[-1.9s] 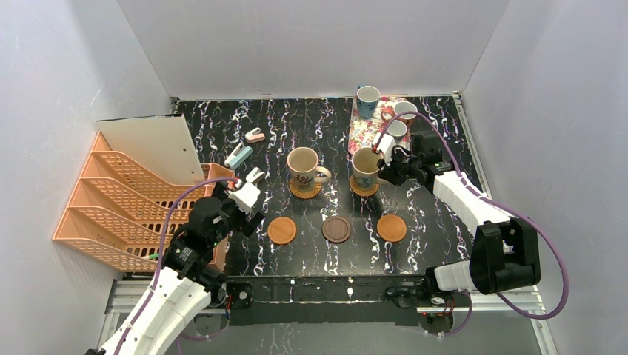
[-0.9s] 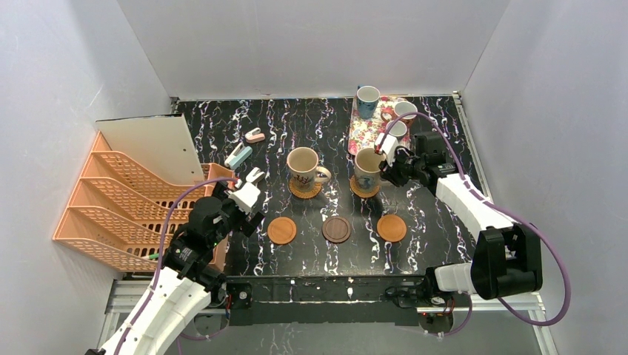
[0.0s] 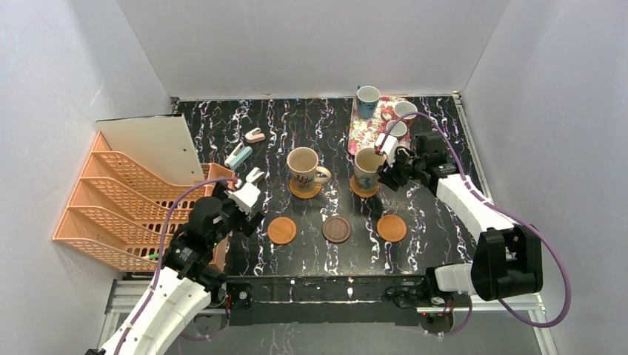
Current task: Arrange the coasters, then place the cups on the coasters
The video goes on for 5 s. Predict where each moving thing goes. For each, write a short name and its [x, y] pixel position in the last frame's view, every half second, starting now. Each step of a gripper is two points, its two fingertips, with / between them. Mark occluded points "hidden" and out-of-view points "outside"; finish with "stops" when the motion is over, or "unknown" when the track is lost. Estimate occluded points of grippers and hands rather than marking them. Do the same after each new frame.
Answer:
robot's right gripper: [377, 180]/[385, 166] [377, 180]/[384, 167] [376, 180]/[383, 167] [374, 182]/[383, 164] [384, 151]/[404, 129] [398, 103]/[426, 97] [385, 72]/[410, 69] [378, 78]/[402, 72] [364, 94]/[385, 84] [361, 87]/[383, 79] [358, 83]/[380, 78]

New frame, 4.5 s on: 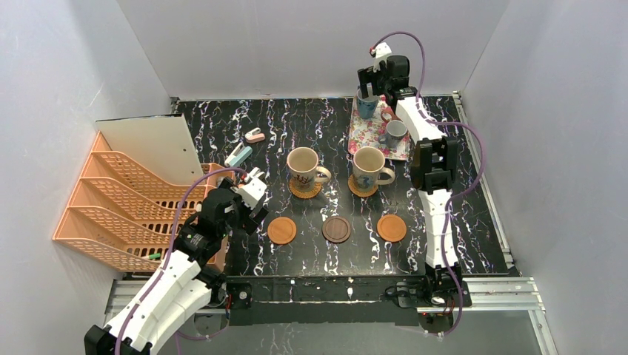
robot's right gripper: [361, 87]/[383, 79] [358, 83]/[379, 77] [358, 89]/[380, 84] [357, 91]/[379, 86] [356, 92]/[377, 87] [353, 96]/[373, 91] [359, 91]/[380, 87] [365, 88]/[387, 84] [344, 79]/[364, 66] [348, 78]/[364, 65] [358, 92]/[371, 83]

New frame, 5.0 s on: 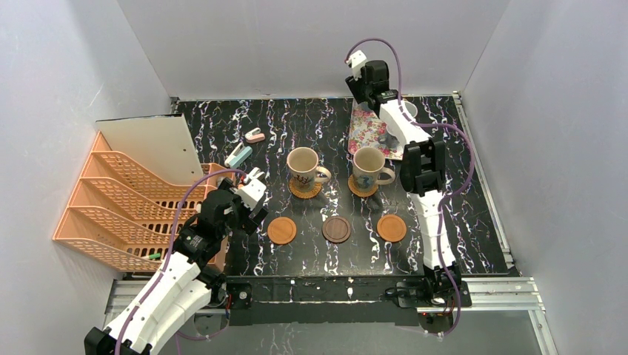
blue mug: [371, 97] [367, 97] [368, 99] [368, 106] [371, 108] [372, 109] [376, 108] [377, 108] [377, 108] hidden [379, 108]
robot's right gripper: [358, 92]/[371, 84] [363, 93]/[369, 90] [361, 95]/[361, 95] [364, 97]/[364, 97] [370, 105]/[370, 105] [364, 100]/[376, 83] [347, 88]/[362, 72] [354, 94]/[369, 78] [355, 105]/[369, 88] [364, 110]/[379, 93] [374, 110]/[392, 97]

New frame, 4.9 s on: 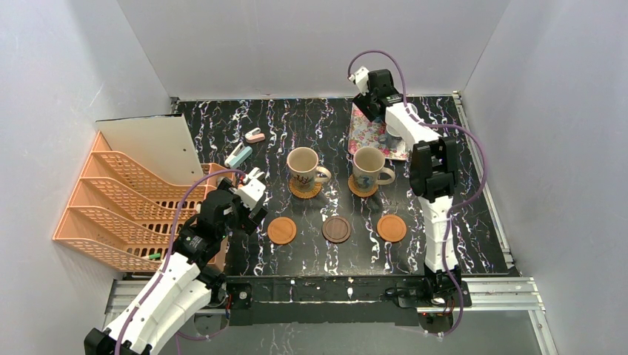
blue mug: [379, 108] [382, 108] [383, 108] [383, 108] [382, 108] [371, 109] [365, 109] [364, 109] [362, 108] [359, 105] [357, 100]
robot's right gripper: [373, 112]/[390, 97] [378, 109]/[394, 102] [379, 103]/[396, 99] [379, 99]/[401, 99] [376, 97]/[395, 99] [364, 98]/[380, 98] [358, 97]/[378, 93] [358, 110]/[378, 100] [356, 118]/[375, 109] [360, 118]/[368, 115] [363, 111]/[366, 110]

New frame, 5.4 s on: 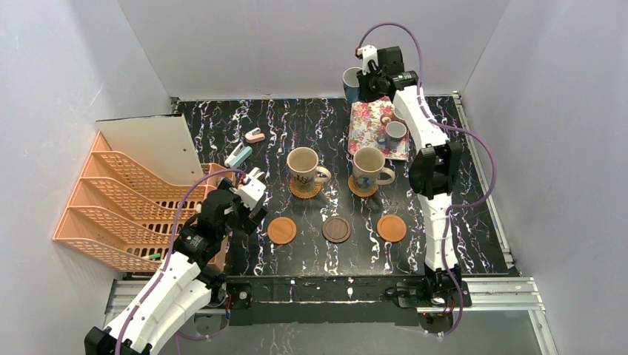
blue mug: [354, 84] [336, 103] [316, 140] [296, 187] [285, 210] [283, 216] [278, 213] stops
robot's left gripper: [232, 194]/[257, 212] [231, 194]/[255, 212] [221, 189]/[248, 203] [203, 184]/[235, 190] [188, 185]/[222, 184] stops
robot's right gripper: [361, 97]/[364, 95] [360, 85]/[363, 83] [328, 154]/[330, 151] [313, 198]/[313, 193] [300, 214]/[301, 210] [299, 222]/[300, 218] [293, 219]/[294, 214] [291, 217]/[291, 213] [288, 220]/[289, 216] stops

